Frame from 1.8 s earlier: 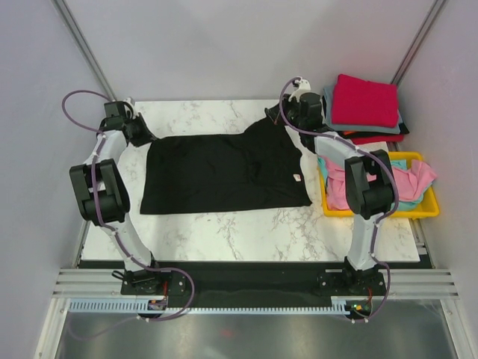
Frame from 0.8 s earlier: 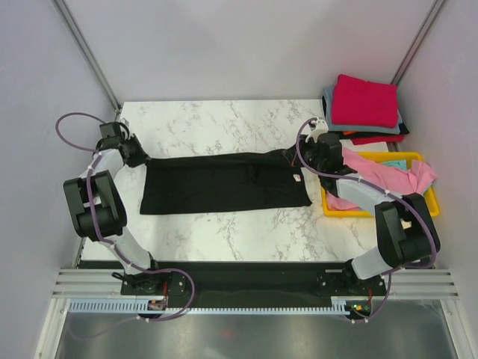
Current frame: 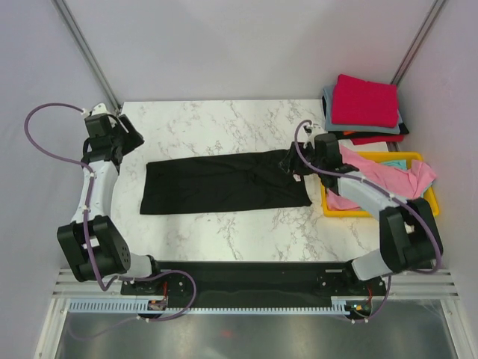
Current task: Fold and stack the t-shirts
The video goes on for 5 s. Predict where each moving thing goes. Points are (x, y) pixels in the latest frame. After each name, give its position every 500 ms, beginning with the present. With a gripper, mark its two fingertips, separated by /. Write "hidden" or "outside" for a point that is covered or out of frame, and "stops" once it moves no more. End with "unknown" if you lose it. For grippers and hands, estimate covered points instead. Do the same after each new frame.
black t-shirt: (226, 183) (226, 183) (226, 183) (226, 183) (226, 183) (226, 183) (226, 183) (226, 183) (226, 183) (222, 179) (216, 173)
robot's left gripper: (125, 146)/(141, 136) (131, 141)/(146, 132) (134, 139)/(149, 130) (134, 139)/(149, 130) (131, 140)/(146, 130) (132, 140)/(146, 130) (133, 139)/(147, 130) (133, 139)/(146, 130) (170, 137)/(183, 130) (186, 171)/(200, 165) (194, 196)/(207, 190)
robot's right gripper: (279, 165)/(291, 166) (253, 162)/(263, 162) (257, 163)/(266, 162) (260, 164)/(260, 164) (237, 188)/(247, 187) (253, 165)/(263, 164) (266, 170)/(272, 169) (256, 193)/(264, 192) (269, 184)/(283, 184) (266, 174)/(279, 176) (246, 132)/(259, 134)

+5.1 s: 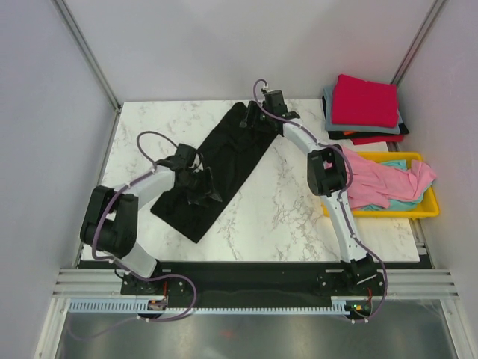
black t-shirt: (215, 172) (208, 171) (206, 178) (206, 178) (210, 175) (232, 176) stops
robot's left gripper: (208, 205)/(221, 200) (242, 197)/(256, 193) (200, 195)/(217, 194) (195, 205)/(211, 204) (211, 208)/(225, 207) (242, 210)/(258, 210) (212, 181)/(232, 182) (173, 193)/(192, 190) (176, 197)/(194, 195) stops
robot's right gripper: (241, 127)/(255, 130) (226, 118)/(237, 122) (230, 131)/(243, 133) (234, 142)/(249, 145) (230, 125)/(244, 128) (239, 122)/(253, 123) (242, 130)/(257, 130) (213, 203)/(218, 201) (234, 226)/(240, 224) (210, 219)/(216, 216) (231, 232)/(238, 229)

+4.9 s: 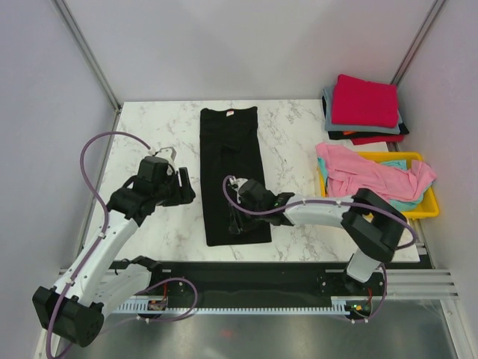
black t-shirt: (234, 177) (234, 177) (234, 177) (234, 177) (234, 179) (234, 176) (233, 162) (233, 158) stops
robot's left gripper: (176, 196)/(194, 194) (195, 219)/(212, 216) (201, 234)/(212, 230) (206, 243)/(217, 239) (212, 242)/(212, 242) (214, 231)/(214, 231) (208, 191)/(208, 191) (207, 168)/(207, 168) (211, 157)/(211, 157) (194, 133)/(205, 129) (191, 190)/(203, 186)
robot's right gripper: (230, 231)/(236, 228) (252, 222)/(272, 216) (264, 235)/(282, 232) (264, 237)/(272, 236) (268, 240)/(268, 240) (270, 238)/(270, 238) (259, 186)/(259, 186) (259, 162)/(259, 162) (255, 155)/(258, 155) (260, 132)/(275, 135) (260, 190)/(274, 192)

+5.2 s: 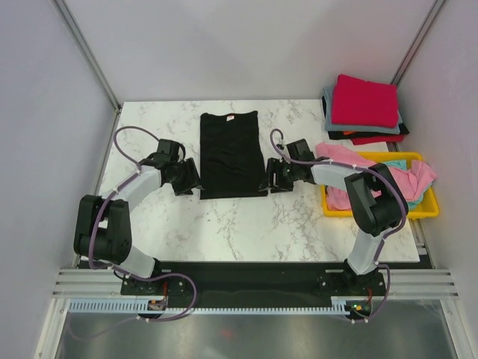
black t-shirt: (233, 156) (232, 156) (232, 158) (233, 166) (233, 172) (232, 168) (231, 161) (232, 160) (231, 160) (234, 157) (266, 142)
robot's left gripper: (192, 192)/(204, 187) (195, 197)/(205, 191) (202, 196)/(202, 196) (204, 204)/(204, 204) (200, 196)/(200, 196) (200, 165)/(200, 165) (205, 133)/(205, 133) (199, 134)/(214, 122) (186, 152)/(203, 142) (177, 189)/(195, 182) (169, 194)/(189, 188)
robot's right gripper: (259, 189)/(271, 192) (260, 196)/(262, 196) (261, 196)/(262, 196) (266, 206)/(266, 206) (267, 197)/(267, 197) (265, 169)/(265, 169) (259, 144)/(259, 144) (256, 139)/(271, 147) (246, 150)/(255, 154) (246, 153)/(246, 153) (286, 126)/(286, 126)

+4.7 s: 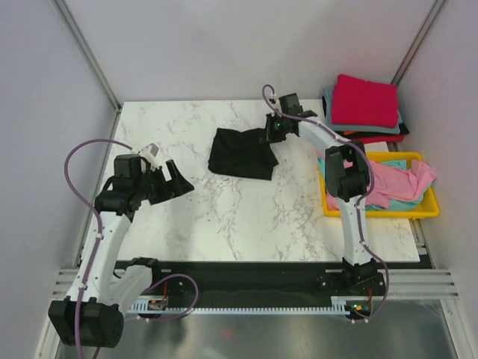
black t-shirt: (242, 153) (283, 134) (321, 110) (349, 89) (357, 94) (359, 99) stops
robot's right gripper: (262, 143)/(262, 143) (297, 117)/(297, 117) (331, 94)/(331, 94) (360, 72)/(360, 72) (374, 79)/(374, 79) (381, 91)/(401, 96) (418, 57)/(439, 68) (385, 96)/(397, 108) (378, 108)/(389, 119) (378, 116)/(386, 125) (395, 110)/(400, 116)

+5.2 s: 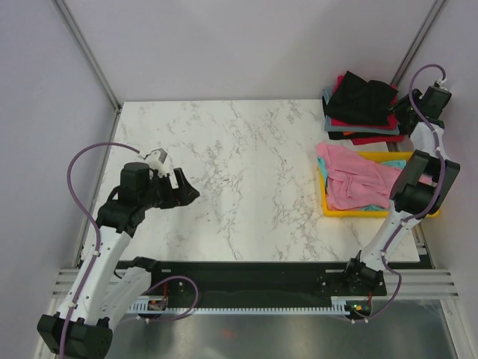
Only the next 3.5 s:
robot's right gripper: (389, 107)/(396, 115) (383, 95)/(386, 97) (391, 104)/(391, 104) (395, 98)/(395, 98) (412, 98)/(412, 98) (394, 88)/(415, 94) (429, 46)/(456, 62) (306, 156)/(329, 161)

